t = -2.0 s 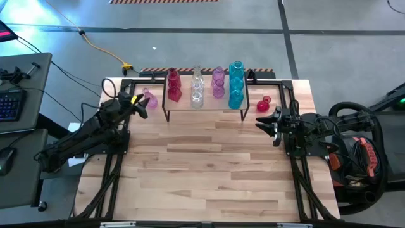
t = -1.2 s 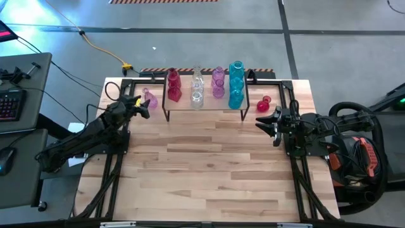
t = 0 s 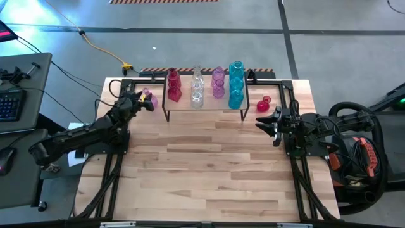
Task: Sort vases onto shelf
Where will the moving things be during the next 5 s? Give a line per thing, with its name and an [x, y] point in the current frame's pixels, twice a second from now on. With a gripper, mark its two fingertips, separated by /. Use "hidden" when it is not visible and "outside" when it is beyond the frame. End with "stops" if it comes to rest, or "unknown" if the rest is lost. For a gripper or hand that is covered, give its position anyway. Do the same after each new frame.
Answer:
ribbed purple glass vase: [150, 99] [150, 99] [152, 100] [154, 101] [152, 95] [150, 90] [147, 84] [144, 79] [160, 88] [175, 92] [192, 101]
robot's left gripper: [143, 92]/[152, 93] [145, 90]/[153, 91] [147, 90]/[151, 91] [149, 90]/[152, 91] [149, 89]/[152, 90] [149, 83]/[152, 85] [141, 73]/[144, 75] [137, 68]/[139, 71] [150, 74]/[150, 78] [169, 78]/[169, 82] [188, 88]/[187, 92]

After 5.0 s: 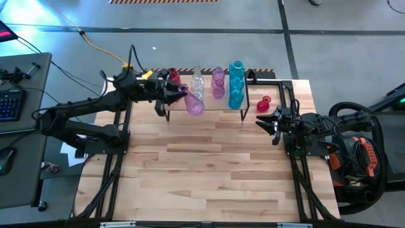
ribbed purple glass vase: [192, 101] [200, 109] [211, 117] [218, 120] [219, 126] stops
robot's left gripper: [188, 88]/[187, 92] [195, 96]/[195, 100] [210, 104]/[209, 109] [218, 108]/[218, 112] [222, 118]/[222, 122] stops
robot's right gripper: [255, 122]/[256, 118] [255, 122]/[256, 118] [255, 122]/[256, 118] [255, 127]/[256, 118] [255, 129]/[255, 119] [255, 120]/[255, 118] [256, 119]/[250, 114] [238, 128]/[237, 116] [220, 130]/[223, 115] [214, 128]/[217, 116] [215, 124]/[216, 119]

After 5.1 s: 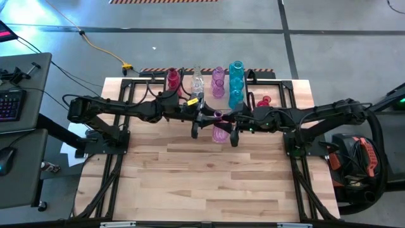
ribbed purple glass vase: [220, 128] [220, 128] [220, 129] [220, 128] [226, 119] [223, 116] [218, 114] [217, 110] [218, 107] [219, 103] [219, 100]
robot's left gripper: [222, 115]/[222, 119] [222, 114]/[222, 119] [222, 114]/[222, 121] [221, 109]/[221, 117] [210, 98]/[210, 107] [191, 82]/[191, 92] [178, 66]/[180, 76] [176, 61]/[178, 71] stops
robot's right gripper: [215, 123]/[216, 119] [215, 123]/[216, 119] [215, 123]/[216, 119] [215, 123]/[216, 119] [223, 113]/[225, 110] [223, 108]/[226, 104] [215, 107]/[219, 104] [213, 103]/[217, 101] [215, 100]/[219, 98] [216, 97]/[220, 95] [215, 93]/[220, 91]

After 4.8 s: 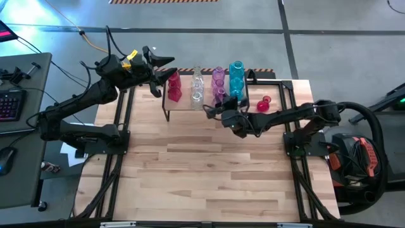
robot's right gripper: [216, 94]/[220, 93] [216, 92]/[220, 91] [215, 91]/[219, 90] [215, 91]/[219, 90] [215, 91]/[219, 90] [214, 91]/[221, 89] [214, 90]/[220, 88] [213, 90]/[221, 87] [215, 88]/[224, 85] [217, 85]/[226, 81] [224, 86]/[234, 82]

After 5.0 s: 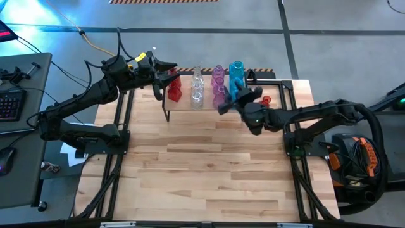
robot's right gripper: [224, 86]/[234, 82] [227, 93]/[236, 89] [225, 91]/[234, 88] [223, 90]/[231, 87] [228, 87]/[237, 85] [244, 90]/[253, 87] [263, 100]/[271, 96] [266, 98]/[273, 94] [261, 103]/[267, 98] [259, 107]/[265, 102] [262, 105]/[266, 102]

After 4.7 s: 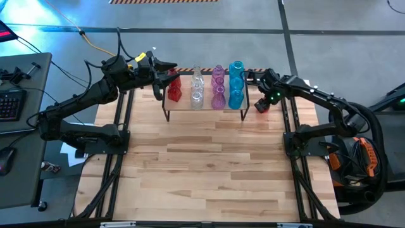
small round red vase: [264, 105] [265, 106] [266, 107] [264, 113] [264, 118] [262, 123] [261, 128] [259, 132] [254, 136] [249, 138] [245, 140]
teal glass vase: [236, 99] [236, 99] [236, 99] [236, 100] [236, 100] [233, 104] [226, 113] [220, 122] stops
robot's right gripper: [260, 106]/[266, 102] [263, 104]/[265, 102] [266, 105]/[266, 105] [270, 107]/[270, 107] [268, 112]/[268, 112] [265, 121]/[265, 121] [264, 122]/[264, 122] [262, 128]/[262, 128] [257, 133]/[257, 133] [250, 134]/[250, 134] [245, 136]/[245, 136]

